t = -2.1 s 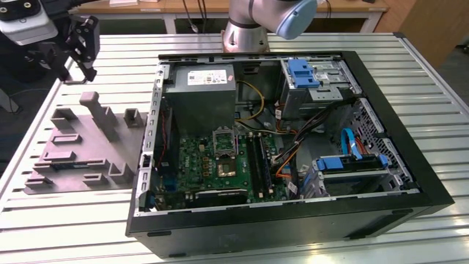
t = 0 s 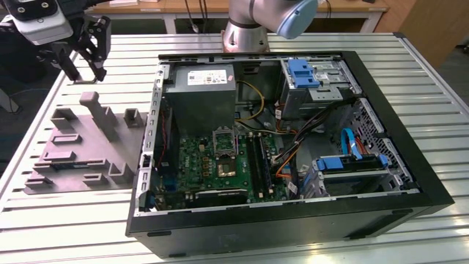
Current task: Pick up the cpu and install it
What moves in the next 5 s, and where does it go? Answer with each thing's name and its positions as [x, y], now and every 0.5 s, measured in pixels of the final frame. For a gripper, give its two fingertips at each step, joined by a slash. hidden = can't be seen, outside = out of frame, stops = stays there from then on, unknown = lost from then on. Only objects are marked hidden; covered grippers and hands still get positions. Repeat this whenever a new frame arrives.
square silver CPU chip: [86, 76] [91, 76] [96, 76] [100, 76] [102, 76] [104, 76] [106, 76] [108, 76] [110, 76] [112, 76] [114, 76]
gripper: [102, 84]/[79, 84] [106, 83]/[83, 84] [110, 83]/[87, 84] [115, 83]/[92, 84] [119, 83]/[97, 83] [121, 82]/[98, 83] [121, 82]/[99, 83] [123, 82]/[101, 83] [126, 82]/[103, 83] [128, 82]/[106, 83] [130, 82]/[107, 83]

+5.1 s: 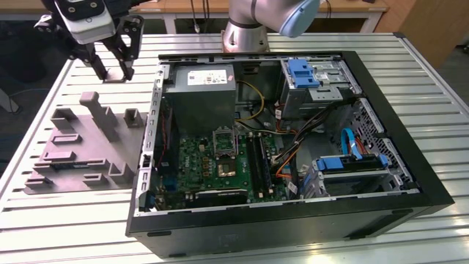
square silver CPU chip: [114, 76] [116, 76] [118, 76] [121, 76] [124, 75] [127, 75] [130, 75] [132, 75] [134, 75] [136, 75] [138, 75]
gripper: [130, 82]/[107, 83] [132, 82]/[109, 83] [133, 82]/[110, 83] [135, 82]/[113, 82] [139, 81]/[116, 82] [141, 81]/[118, 82] [144, 81]/[122, 82] [147, 81]/[124, 82] [149, 81]/[126, 82] [150, 81]/[128, 82] [152, 81]/[130, 81]

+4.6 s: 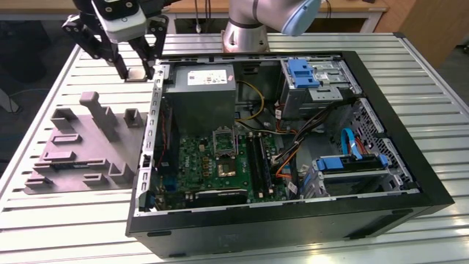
square silver CPU chip: [136, 75] [138, 75] [140, 75] [143, 75] [146, 74] [148, 74] [151, 74] [154, 74] [157, 74] [161, 73] [163, 73]
gripper: [151, 81]/[128, 82] [153, 81]/[130, 81] [154, 81]/[132, 81] [157, 80]/[134, 81] [159, 80]/[137, 81] [162, 80]/[140, 81] [165, 80]/[142, 81] [167, 80]/[145, 81] [170, 80]/[148, 80] [174, 79]/[152, 80] [177, 79]/[155, 80]

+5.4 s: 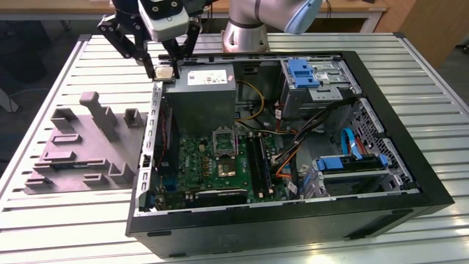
square silver CPU chip: [164, 73] [165, 73] [167, 73] [172, 73] [175, 73] [178, 73] [181, 73] [187, 73] [193, 73] [197, 73] [198, 75]
gripper: [178, 79]/[156, 80] [178, 79]/[156, 80] [179, 79]/[157, 80] [185, 79]/[163, 80] [189, 79]/[167, 79] [190, 79]/[168, 79] [193, 78]/[171, 79] [198, 78]/[176, 79] [205, 78]/[183, 78] [210, 78]/[188, 78] [211, 81]/[189, 82]

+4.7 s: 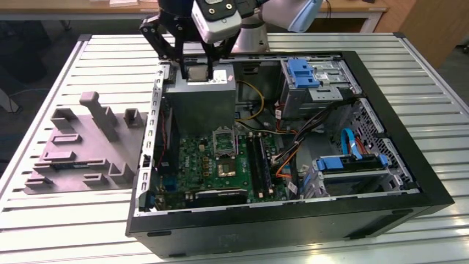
square silver CPU chip: [198, 73] [198, 76] [198, 78] [198, 78] [202, 78] [207, 78] [218, 78] [228, 78] [230, 78] stops
gripper: [211, 79]/[189, 79] [211, 83]/[189, 83] [211, 83]/[189, 84] [211, 83]/[189, 84] [213, 83]/[190, 84] [218, 83]/[196, 84] [230, 83]/[208, 83] [241, 82]/[219, 83] stops

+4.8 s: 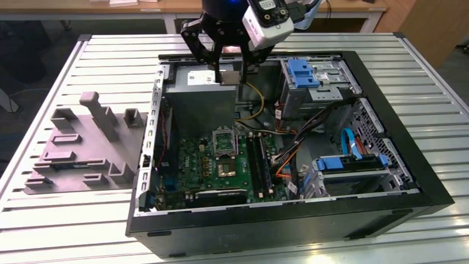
square silver CPU chip: [230, 78] [235, 78] [239, 80] [242, 85] [242, 87] [242, 87] [242, 88] [242, 89] [242, 92] [241, 95] [241, 97]
gripper: [243, 82]/[221, 83] [246, 82]/[224, 82] [253, 82]/[231, 82] [254, 88]/[232, 88] [255, 91]/[232, 91] [255, 91]/[232, 92] [255, 91]/[232, 92] [255, 93]/[232, 94] [255, 97]/[232, 98] stops

